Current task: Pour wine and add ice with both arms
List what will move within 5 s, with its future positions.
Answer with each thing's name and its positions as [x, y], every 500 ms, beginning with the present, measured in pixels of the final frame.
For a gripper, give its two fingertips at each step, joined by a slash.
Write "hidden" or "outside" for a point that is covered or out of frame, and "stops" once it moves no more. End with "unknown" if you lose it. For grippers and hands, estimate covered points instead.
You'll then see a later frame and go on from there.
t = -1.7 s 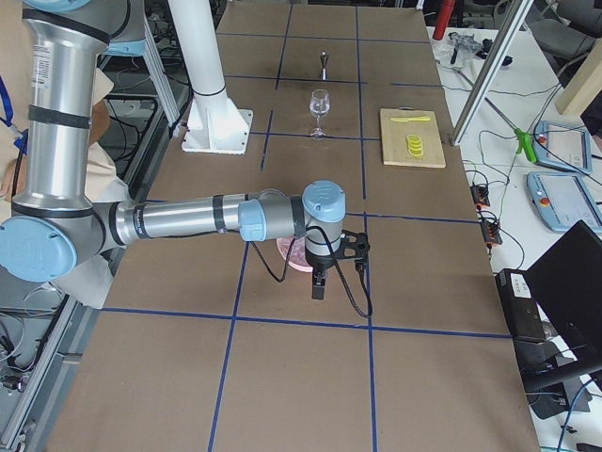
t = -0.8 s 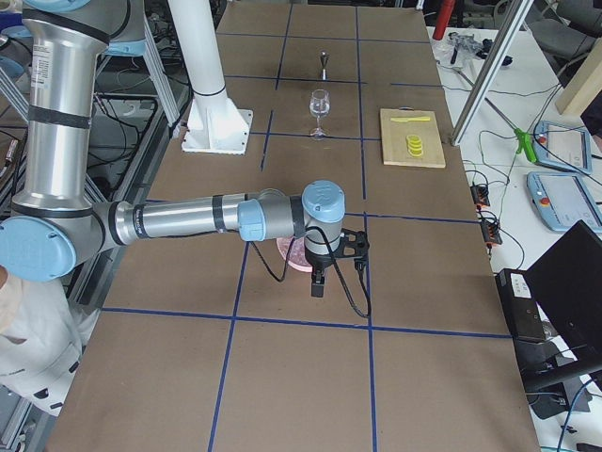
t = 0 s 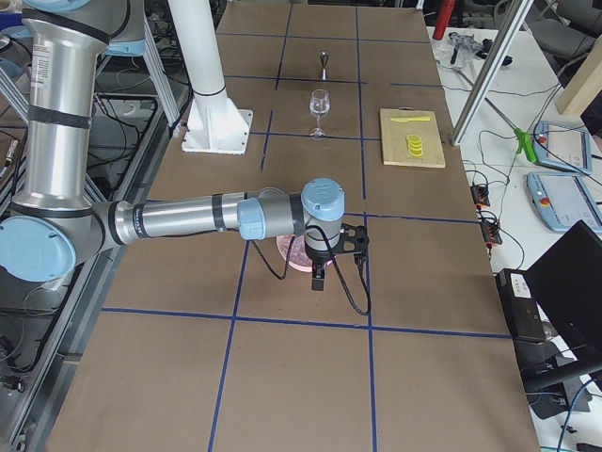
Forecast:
robot's left gripper: outside [339, 2]/[329, 9] [329, 21]/[320, 26] [326, 33]/[318, 37] [318, 48]/[310, 53] [314, 59]/[308, 66] [324, 58]/[319, 68] [326, 61]/[323, 71] [325, 65]/[323, 72] stops
robot's right gripper: [321, 254]/[318, 285] [321, 244]/[320, 275] [319, 237]/[319, 267] [319, 235]/[319, 265] stops

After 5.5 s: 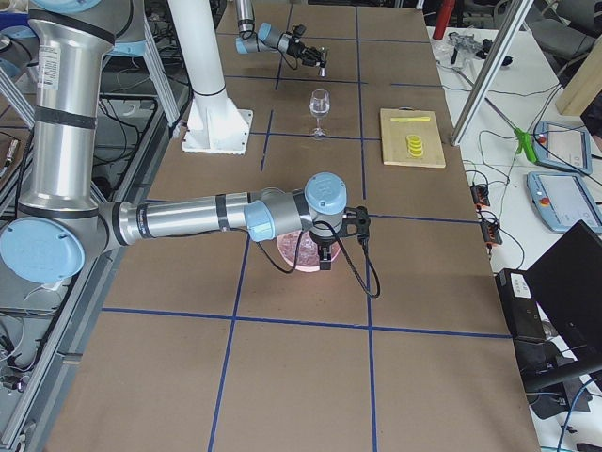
robot's left gripper: [323, 65]/[322, 67] [330, 66]/[328, 68] [333, 65]/[331, 67] [332, 66]/[331, 68] [333, 66]/[331, 69] [333, 69]/[332, 72] [334, 69]/[332, 72] [334, 72]/[331, 76] [329, 78]/[327, 82] [325, 81]/[322, 85] [325, 82]/[322, 86]

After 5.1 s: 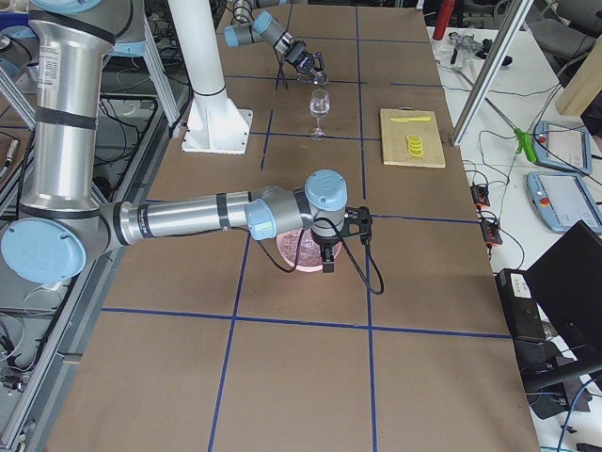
steel jigger: [321, 73] [322, 74] [323, 76] [324, 78] [326, 78] [327, 77] [327, 75] [324, 72] [321, 69] [319, 58] [316, 48]
robot's left gripper: [326, 82]/[322, 86] [327, 83]/[324, 87] [329, 82]/[325, 86] [329, 80]/[326, 84] [330, 79]/[327, 83] [332, 78]/[328, 81] [333, 77]/[330, 80] [335, 74]/[332, 78] [334, 70]/[331, 74] [330, 60]/[327, 64] [326, 48]/[323, 51]

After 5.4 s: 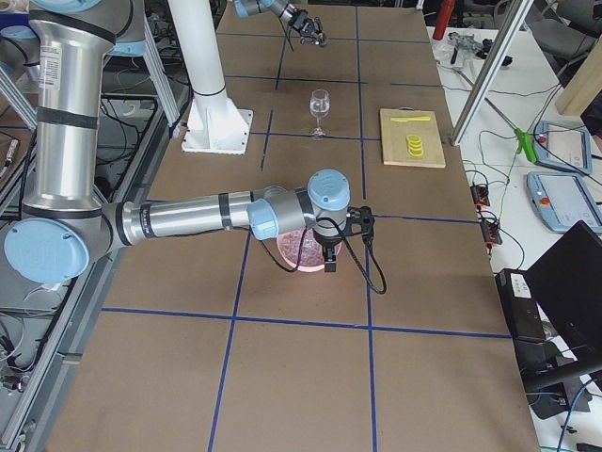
steel jigger: [314, 40] [318, 38] [322, 35] [325, 36] [325, 41] [323, 46] [322, 51] stops
robot's left gripper: [323, 42]/[321, 46] [322, 38]/[320, 42] [322, 37]/[321, 40] [326, 39]/[325, 41] [326, 44]/[326, 46] [324, 50]/[323, 52] [322, 54]/[321, 56] stops

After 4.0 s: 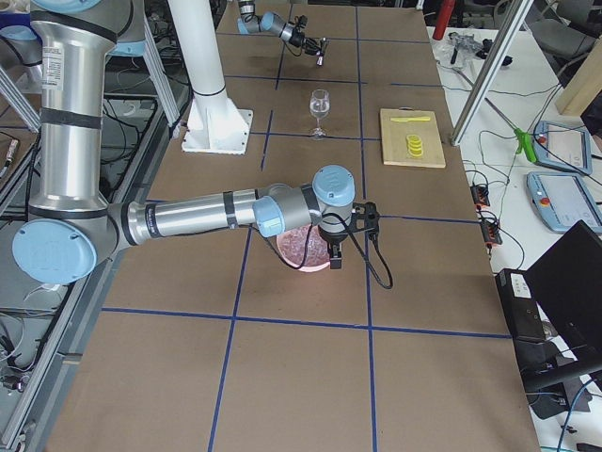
robot's left gripper: [322, 54]/[321, 56] [321, 54]/[321, 56] [321, 55]/[320, 57] [320, 55]/[320, 58] [320, 53]/[318, 59] [318, 52]/[315, 62] [312, 55]/[307, 64] [304, 50]/[298, 59] [308, 37]/[300, 48] [311, 30]/[302, 40] [312, 21]/[305, 28]
robot's right gripper: [332, 233]/[334, 262] [332, 233]/[334, 262] [332, 233]/[334, 262] [332, 233]/[334, 262] [332, 233]/[334, 262] [332, 232]/[334, 262] [332, 232]/[334, 262] [331, 230]/[333, 260] [327, 212]/[328, 240] [320, 204]/[318, 229] [314, 222]/[311, 246]

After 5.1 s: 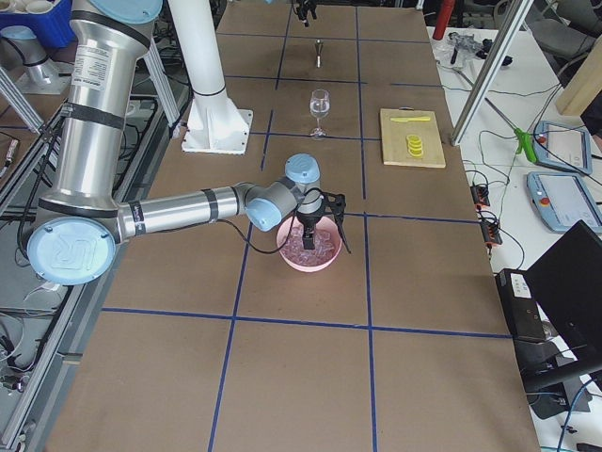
clear ice cube: [308, 248] [308, 248] [309, 241] [314, 218] [320, 181] [323, 125] [322, 112] [321, 98] [320, 93] [320, 103] [320, 109]
robot's right gripper: [313, 224]/[310, 248] [308, 226]/[305, 249] [307, 235]/[306, 249] [309, 231]/[308, 237] [323, 178]/[322, 184] [318, 116]/[316, 121] [312, 89]/[309, 93] [314, 86]/[311, 91] [318, 88]/[315, 93] [324, 85]/[314, 102] [329, 112]/[319, 132]

